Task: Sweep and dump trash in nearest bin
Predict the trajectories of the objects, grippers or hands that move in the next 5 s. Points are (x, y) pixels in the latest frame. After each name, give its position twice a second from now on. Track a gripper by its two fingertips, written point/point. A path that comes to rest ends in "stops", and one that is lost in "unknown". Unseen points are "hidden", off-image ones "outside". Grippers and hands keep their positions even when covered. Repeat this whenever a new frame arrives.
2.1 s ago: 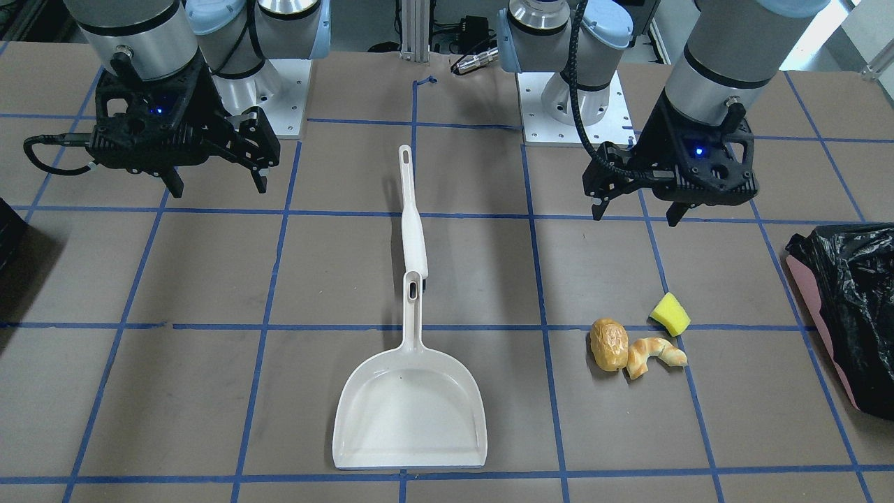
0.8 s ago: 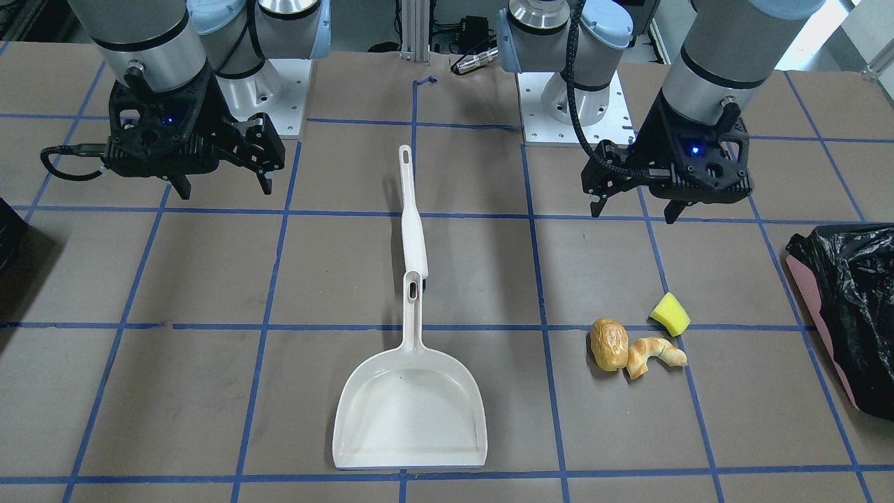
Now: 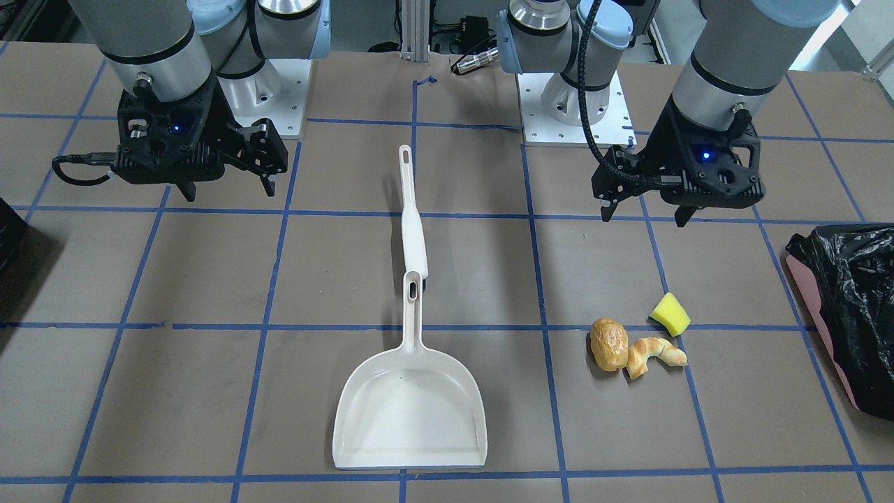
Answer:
white dustpan: (411, 400) (411, 400) (411, 400) (411, 400) (411, 400) (411, 400) (411, 400) (410, 409) (409, 419) (408, 430) (514, 421)
robot's left gripper: (672, 224)/(605, 219) (688, 269)/(618, 264) (640, 343)/(568, 335) (535, 375)/(469, 366) (476, 372)/(415, 362) (444, 342)/(389, 331) (434, 320)/(384, 309) (426, 308)/(383, 299) (413, 305)/(394, 302) (425, 318)/(405, 314) (536, 357)/(513, 352)
robot's right gripper: (268, 192)/(195, 195) (270, 199)/(199, 202) (285, 198)/(218, 198) (335, 177)/(272, 181) (393, 168)/(339, 174) (418, 167)/(372, 174) (417, 173)/(376, 179) (418, 177)/(383, 181) (420, 180)/(389, 184) (410, 185)/(402, 185) (412, 187)/(408, 188)

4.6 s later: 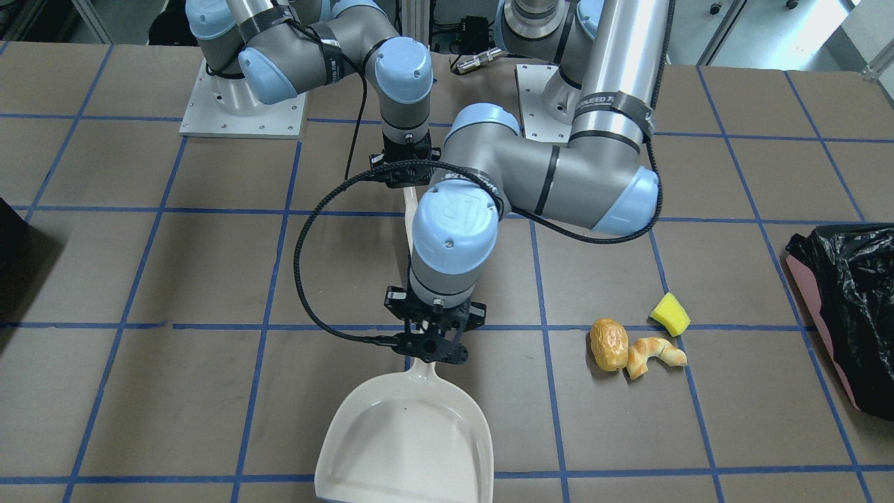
white dustpan: (408, 432) (543, 418) (677, 405) (769, 379) (794, 353) (786, 347) (777, 341) (768, 339) (759, 340) stops
white hand brush: (413, 222) (415, 224) (417, 225) (418, 226) (423, 230) (436, 241) (449, 251) (489, 258) (542, 265) (565, 285) (588, 305)
robot's left gripper: (438, 327)/(418, 323) (570, 358)/(548, 352) (740, 329)/(718, 319) (862, 301)/(843, 284) outside/(880, 289) outside/(885, 314) (890, 335)/(882, 316) (881, 337)/(874, 318) (866, 340)/(861, 321) (862, 341)/(856, 322) (858, 342)/(853, 323)
robot's right gripper: (409, 185)/(404, 186) (414, 188)/(408, 188) (425, 187)/(394, 190) (428, 188)/(395, 190) (421, 188)/(402, 189) (419, 189)/(407, 190) (438, 191)/(425, 191) (499, 220)/(486, 219) (555, 212)/(542, 211) (603, 235)/(590, 234) (595, 258)/(582, 256)

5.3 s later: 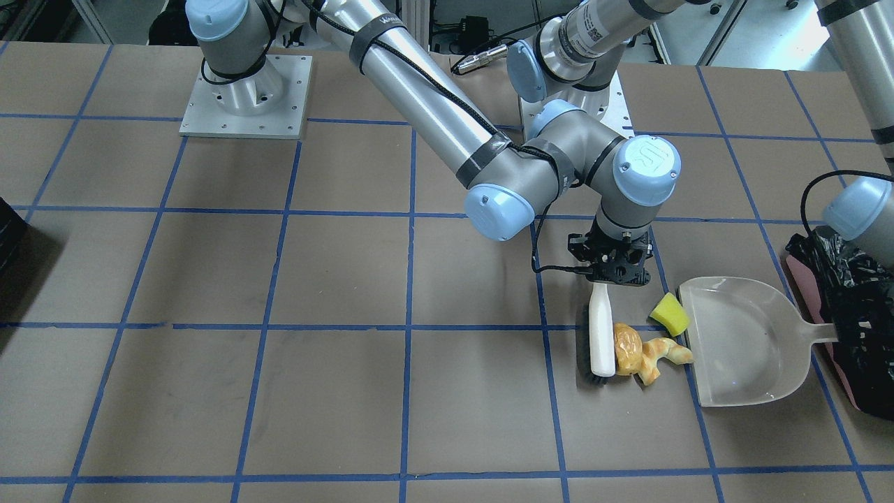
white hand brush: (602, 317) (626, 328) (647, 328) (669, 324) (698, 316) (726, 308) (713, 314) (697, 327) (675, 356) (678, 349) (696, 327)
golden oval bread roll: (624, 349) (647, 359) (669, 363) (690, 366) (702, 368) (715, 369) (706, 367) (700, 366) (700, 366) (709, 367) (724, 368)
small curved croissant: (662, 356) (682, 363) (704, 365) (725, 368) (739, 368) (753, 369) stops
yellow sponge piece: (670, 314) (670, 314) (675, 315) (682, 317) (697, 326) (712, 334) (715, 337) (716, 340) (714, 340) (718, 336) (725, 331)
robot's right gripper: (605, 269)/(592, 268) (629, 280)/(615, 279) (649, 283)/(635, 282) (680, 275)/(665, 274) (710, 276)/(695, 275) (739, 259)/(723, 258) (755, 243)/(738, 243) (701, 281)/(685, 279) (671, 315)/(655, 314) (677, 299)/(662, 298) (706, 273)/(691, 273)

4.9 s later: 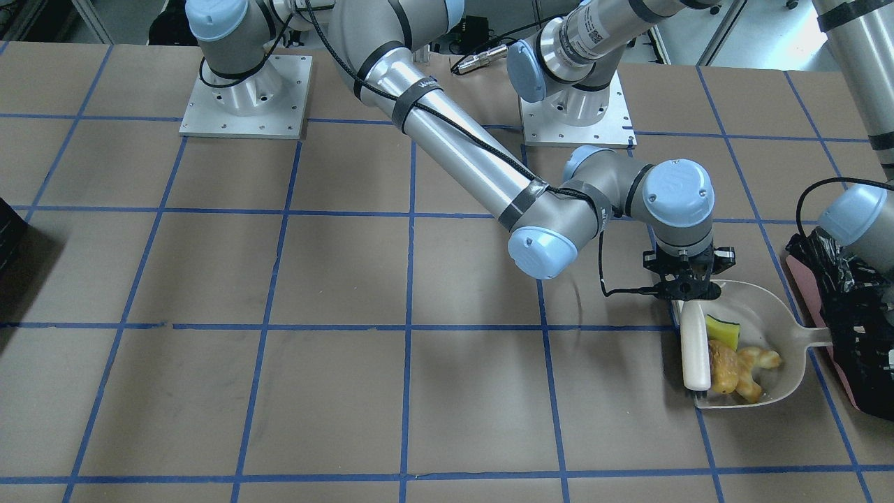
white dustpan: (753, 342) (752, 343) (752, 344) (751, 344) (751, 344) (756, 344) (762, 345) (768, 345) (832, 339) (875, 321) (893, 297)
white hand brush: (691, 328) (711, 321) (730, 313) (732, 295) (728, 274) (649, 269) (552, 268) (455, 267) (411, 237) (408, 219) (419, 214)
golden oval bread roll: (721, 367) (733, 369) (745, 370) (740, 372) (730, 374) (738, 376) (751, 379) (764, 381) (842, 369) hidden hidden
small curved croissant: (753, 369) (759, 364) (765, 359) (764, 357) (759, 355) (764, 354) (771, 352) (778, 351) (845, 339) hidden hidden
yellow sponge piece: (722, 333) (736, 326) (750, 320) (749, 320) (743, 321) (742, 320) (743, 318) (743, 316) (804, 307) hidden hidden
robot's left gripper: (850, 347)/(845, 328) (850, 347)/(845, 328) (850, 347)/(845, 328) (850, 347)/(845, 328) (850, 347)/(845, 328) (844, 351)/(838, 332) (836, 349)/(830, 331) (841, 335)/(832, 316) outside outside outside
robot's right gripper: (697, 279)/(682, 279) (724, 265)/(709, 266) (737, 262)/(722, 263) (767, 228)/(750, 230) (750, 215)/(732, 215) (687, 240)/(670, 239) (560, 258)/(544, 256) (457, 229)/(443, 227) (417, 191)/(404, 189) (421, 179)/(408, 179) (423, 178)/(411, 178)

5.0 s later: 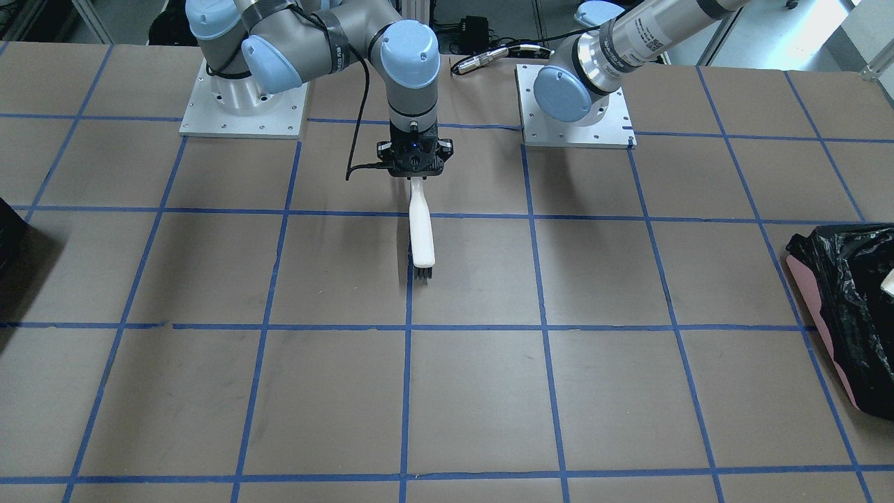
white dustpan: (893, 296) hidden hidden hidden hidden hidden hidden (738, 430) (663, 423) (564, 413) (464, 403)
robot's left gripper: outside outside outside outside outside outside outside (846, 345)/(820, 330) (682, 352)/(660, 341) (563, 332)/(542, 324) (484, 305)/(464, 299)
robot's right gripper: (423, 178)/(410, 178) (412, 181)/(400, 181) (416, 184)/(396, 184) (429, 184)/(385, 184) (440, 185)/(393, 186) (408, 207)/(355, 211) (318, 223)/(251, 221) (275, 198)/(205, 191) (256, 206)/(184, 201) stops

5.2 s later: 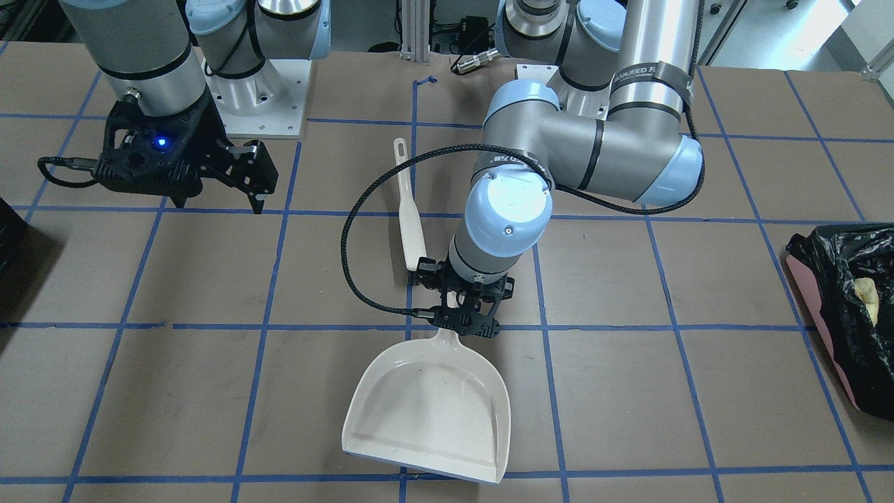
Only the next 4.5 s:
white dustpan: (432, 400) (422, 396) (413, 392) (404, 387) stops
robot's left gripper: (466, 299)/(446, 294) (448, 298)/(429, 294) (436, 295)/(417, 291) (428, 291)/(409, 288) (422, 288)/(403, 286) (429, 286)/(393, 283) (464, 292)/(408, 288) (586, 305)/(524, 306) (689, 278)/(621, 280) (677, 262)/(609, 261)

